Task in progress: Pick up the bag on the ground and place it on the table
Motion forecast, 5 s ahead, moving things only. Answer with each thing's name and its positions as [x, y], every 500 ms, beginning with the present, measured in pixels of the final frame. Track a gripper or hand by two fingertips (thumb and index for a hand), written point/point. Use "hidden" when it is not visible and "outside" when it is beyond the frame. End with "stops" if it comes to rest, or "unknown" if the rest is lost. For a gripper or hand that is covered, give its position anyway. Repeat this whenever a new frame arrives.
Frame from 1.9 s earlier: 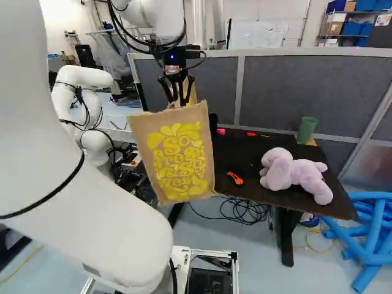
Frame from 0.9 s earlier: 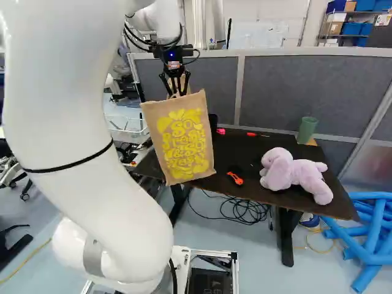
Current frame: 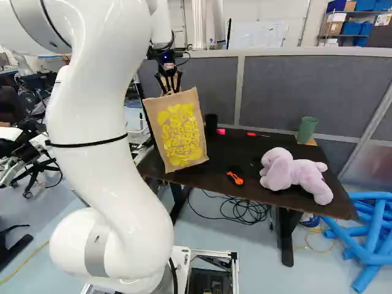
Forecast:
brown paper bag with yellow print: [177, 129] [177, 131] [178, 134] [178, 136] [178, 138] stops
robot's right gripper: [175, 107]/[176, 107] [174, 112]/[175, 112] [175, 115]/[176, 115] [174, 120]/[175, 120] [174, 122]/[175, 122] [166, 121]/[182, 119] [162, 118]/[185, 115] [161, 113]/[184, 109] [158, 107]/[183, 104] [155, 102]/[181, 99] [154, 98]/[181, 95]

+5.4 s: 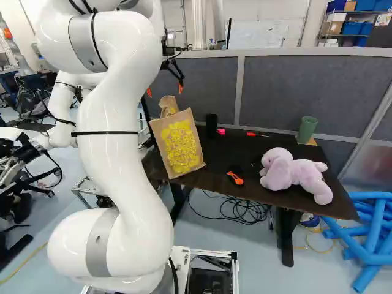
brown paper bag with yellow print: [178, 141] [182, 136] [187, 129] [191, 124] [194, 120] [196, 117] stops
seated person's hand: outside outside outside [9, 132]/[8, 137] [12, 130]/[11, 135] [18, 126]/[17, 131] [24, 123]/[23, 127] stops
robot's right gripper: [154, 98]/[181, 95] [154, 98]/[181, 95] [154, 98]/[181, 95] [154, 98]/[181, 95] [154, 98]/[181, 95] [154, 98]/[181, 95] [154, 98]/[181, 95] [155, 99]/[181, 96] [158, 102]/[183, 98] [161, 105]/[185, 102] [164, 110]/[188, 106]

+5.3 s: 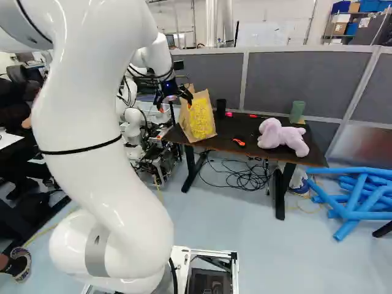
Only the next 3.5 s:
seated person's hand: [23, 124]/[23, 127] outside outside outside [38, 117]/[38, 121] [36, 118]/[36, 121] [35, 118]/[35, 122] [31, 119]/[34, 124]
robot's right gripper: [166, 113]/[190, 109] [169, 118]/[192, 115] [171, 124]/[195, 122] [171, 129]/[196, 128] [171, 133]/[196, 133] [170, 136]/[196, 137] stops

